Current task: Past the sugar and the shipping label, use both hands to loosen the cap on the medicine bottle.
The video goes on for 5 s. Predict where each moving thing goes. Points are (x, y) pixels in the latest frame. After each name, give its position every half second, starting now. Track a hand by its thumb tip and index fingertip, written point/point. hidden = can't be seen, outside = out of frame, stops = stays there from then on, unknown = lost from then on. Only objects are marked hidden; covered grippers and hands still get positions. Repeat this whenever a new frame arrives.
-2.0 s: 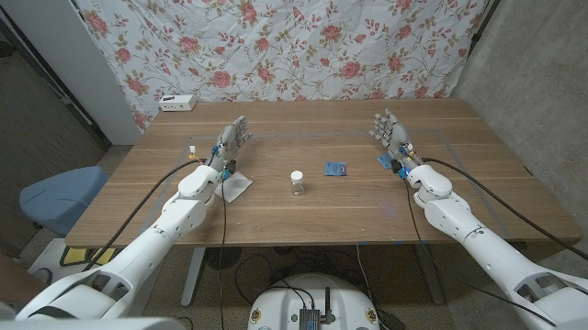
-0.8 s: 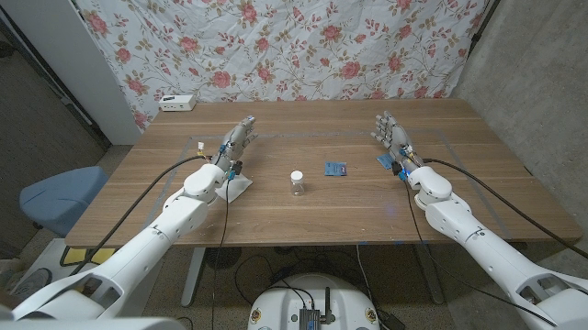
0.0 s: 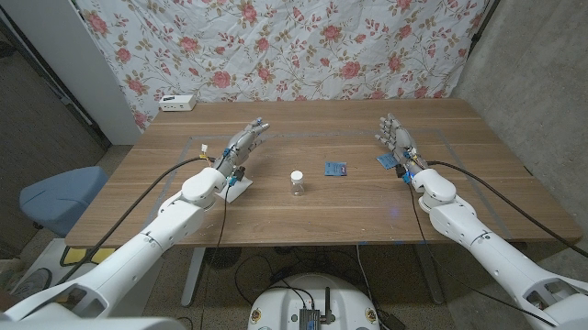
left hand: (269, 125)/(261, 118) (276, 132)/(265, 121) (280, 142)/(266, 124) (285, 149)/(268, 126) (291, 156)/(273, 128) (296, 164)/(277, 131) (297, 171)/(277, 136) (299, 178)/(278, 141) (300, 183)/(277, 146) (302, 184)/(275, 150) (302, 186)/(276, 151)

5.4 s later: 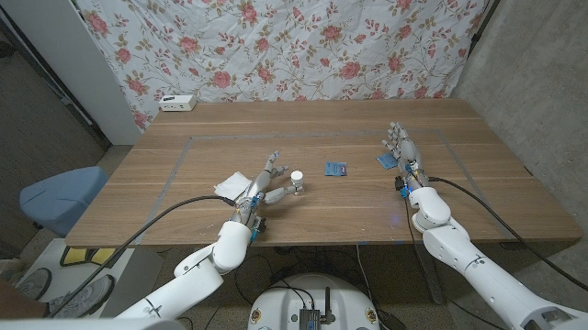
left hand: (302, 187)/(277, 151) (304, 191)/(281, 154) (306, 192)/(285, 157) (306, 192)/(287, 158) (307, 192)/(289, 159) (306, 192)/(290, 161) (305, 192)/(292, 162) (305, 192)/(292, 162) (305, 192)/(291, 164) (304, 189)/(288, 161) (303, 182)/(286, 155)
right hand: (398, 122)/(391, 124) (400, 124)/(392, 126) (401, 126)/(394, 126) (403, 127)/(396, 127) stops

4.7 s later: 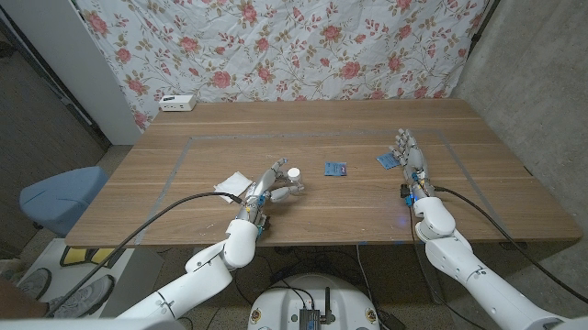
clear medicine bottle with white cap: (295, 182) (293, 173) (293, 164) (294, 159) (298, 154) (303, 150) (308, 146) (312, 144) (317, 140) (321, 137) (324, 135)
left hand: (303, 187)/(287, 159) (302, 179)/(286, 152) (302, 170)/(285, 142) (303, 164)/(287, 136) (308, 160)/(292, 133) (311, 155)/(297, 129) (316, 153)/(303, 126) (320, 150)/(309, 124) (324, 147)/(314, 120) (328, 142)/(319, 115) (332, 140)/(322, 114)
right hand: (407, 129)/(400, 130) (407, 128)/(400, 128) (406, 126)/(399, 127) (404, 125)/(397, 126) (400, 120)/(393, 122) (395, 118)/(389, 119) (389, 115)/(385, 116) (381, 113)/(380, 112) (372, 113)/(372, 110) (364, 112)/(369, 108) (356, 114)/(364, 106)

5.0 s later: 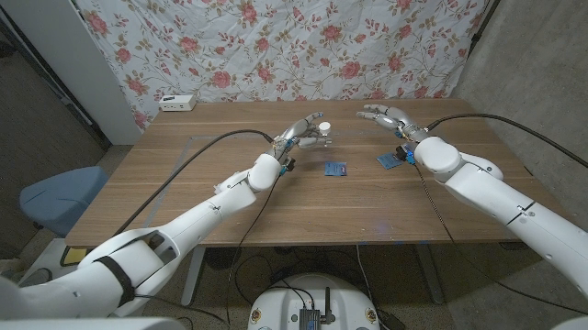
clear medicine bottle with white cap: (324, 135) (329, 137) (332, 138) (334, 138) stops
left hand: (332, 140)/(322, 114) (335, 141)/(329, 115) (337, 142)/(333, 115) (338, 143)/(334, 116) (339, 143)/(334, 117) stops
right hand: (356, 114)/(364, 106) (350, 118)/(360, 106) (347, 122)/(356, 109) (345, 126)/(355, 111) (343, 128)/(351, 113) (340, 131)/(347, 114) (337, 132)/(343, 116) (335, 133)/(338, 118) (333, 133)/(337, 120) stops

